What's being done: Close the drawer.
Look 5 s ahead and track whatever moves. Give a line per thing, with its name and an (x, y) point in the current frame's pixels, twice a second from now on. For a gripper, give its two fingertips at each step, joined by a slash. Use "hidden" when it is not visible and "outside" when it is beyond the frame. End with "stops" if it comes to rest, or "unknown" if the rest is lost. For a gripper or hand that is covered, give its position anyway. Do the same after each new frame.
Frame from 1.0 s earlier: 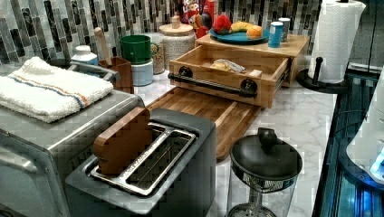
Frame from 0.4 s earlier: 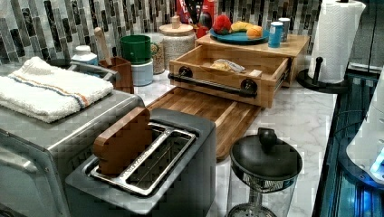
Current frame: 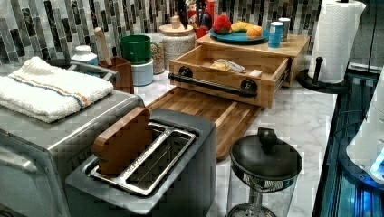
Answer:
wooden drawer with black handle: (231, 73) (231, 73) (231, 73) (231, 73) (231, 73) (235, 71) (239, 67) (248, 60) (253, 56) stops
black robot gripper: (183, 27)/(199, 26) (174, 51)/(193, 45) (173, 71)/(190, 64) (182, 88)/(190, 82) (194, 101)/(197, 97) (208, 94)/(210, 90) (215, 87)/(217, 83) (223, 77)/(224, 73) (227, 70)/(229, 67) stops

